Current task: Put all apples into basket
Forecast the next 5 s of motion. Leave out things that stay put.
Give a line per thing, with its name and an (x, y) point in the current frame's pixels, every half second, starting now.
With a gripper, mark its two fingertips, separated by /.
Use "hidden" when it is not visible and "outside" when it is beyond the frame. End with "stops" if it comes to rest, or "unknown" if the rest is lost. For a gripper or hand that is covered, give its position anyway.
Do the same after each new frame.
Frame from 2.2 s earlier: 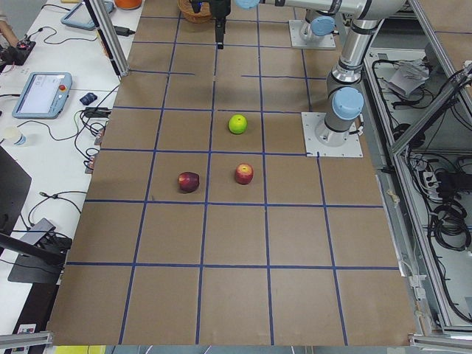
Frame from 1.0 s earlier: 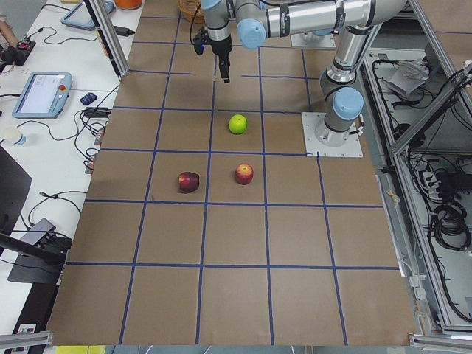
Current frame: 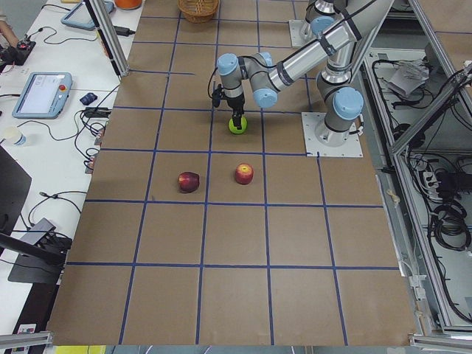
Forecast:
green apple: (237, 124) (229, 117) (220, 95) (214, 77) (213, 71) (212, 70) (212, 70) (212, 70) (212, 70) (212, 70) (208, 65)
robot's left gripper: (240, 129)/(242, 115) (234, 127)/(235, 115) (225, 103)/(223, 91) (218, 76)/(215, 65) (217, 74)/(214, 62) (211, 83)/(210, 71) (207, 112)/(209, 96) (197, 141)/(204, 124) (187, 169)/(196, 153) (181, 187)/(190, 170) (181, 193)/(189, 175)
robot's right gripper: outside outside outside outside outside (225, 9)/outside (216, 33)/(220, 24) (212, 53)/(217, 44) (211, 66)/(216, 56) (212, 72)/(216, 62) (212, 77)/(216, 68)

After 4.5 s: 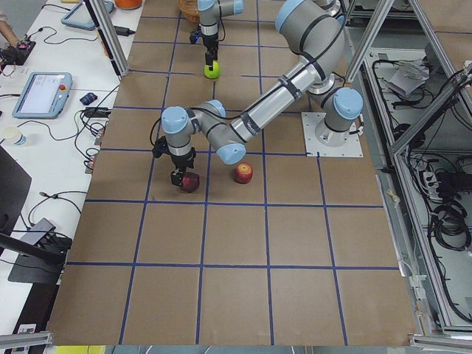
green apple: (212, 70) (208, 65) (205, 60) (201, 48) (196, 19) (192, 1) hidden hidden hidden hidden hidden
dark red apple: (189, 181) (189, 184) (188, 186) (188, 187) (190, 184) (192, 168) (196, 130) (205, 100) (215, 72) (219, 69) (218, 68)
robot's left gripper: (181, 186)/(190, 169) (181, 193)/(189, 175) (183, 196)/(191, 179) (183, 195)/(191, 179) (184, 192)/(191, 176) (186, 185)/(193, 170) (191, 145)/(195, 131) (201, 96)/(201, 86) (216, 73)/(215, 63) (220, 73)/(219, 63) (218, 72)/(217, 60)
robot's right gripper: (212, 72)/(216, 62) (212, 77)/(216, 68) (209, 74)/(213, 65) (197, 49)/(201, 41) (191, 17)/(194, 9) (195, 2)/outside outside outside outside outside outside

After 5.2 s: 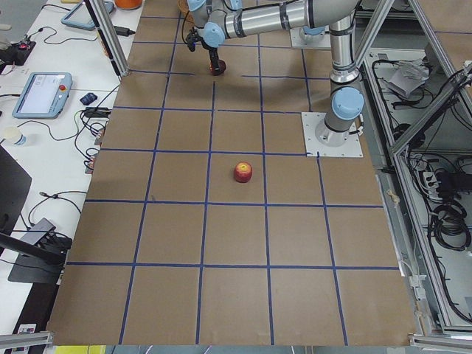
dark red apple: (218, 67) hidden hidden hidden (217, 67) (217, 67) (211, 48) (202, 12) hidden hidden hidden
red-yellow apple: (243, 172) (243, 172) (242, 171) (242, 171) (242, 170) (242, 170) (237, 154) (227, 126) (222, 103) (220, 84) (218, 74)
robot's left gripper: (219, 75)/(218, 62) (225, 100)/(227, 84) (231, 141)/(235, 123) (234, 167)/(241, 150) (238, 175)/(244, 158) (239, 180)/(245, 163) (237, 179)/(242, 165) (225, 145)/(229, 132) (220, 106)/(219, 94) (217, 85)/(215, 74) (219, 80)/(217, 69)
robot's right gripper: (195, 5)/outside (196, 29)/(199, 20) (205, 51)/(205, 41) (214, 67)/(212, 56) (217, 73)/(215, 62) (216, 76)/(215, 67) (206, 60)/(206, 51) (194, 13)/(198, 6) outside (198, 1)/outside (199, 5)/outside

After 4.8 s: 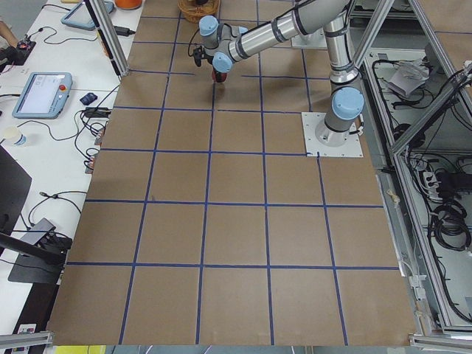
red-yellow apple: (219, 74) (218, 74) (217, 73) (216, 73) (216, 73) (216, 73) (216, 73) (212, 64) (206, 53) (201, 38) (200, 18)
robot's left gripper: (220, 82)/(217, 71) (217, 79)/(214, 67) (220, 74)/(216, 60) (232, 63)/(230, 49) (236, 61)/(237, 46) (229, 62)/(231, 48) stops
robot's right gripper: (199, 5)/outside (198, 3)/outside outside (198, 21)/(201, 11) (201, 47)/(206, 38) (203, 71)/(210, 61) (211, 77)/(218, 67) (215, 80)/(221, 71) (209, 73)/(215, 66) (197, 42)/(202, 35) (196, 21)/(199, 13)

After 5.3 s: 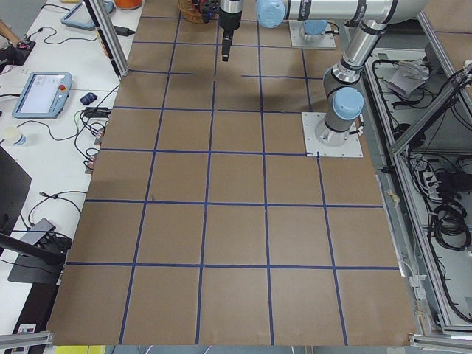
robot's right gripper: (198, 11)/(200, 4) (200, 5)/outside (202, 10)/(203, 3) (202, 11)/(203, 2) (204, 3)/outside outside outside outside outside outside outside

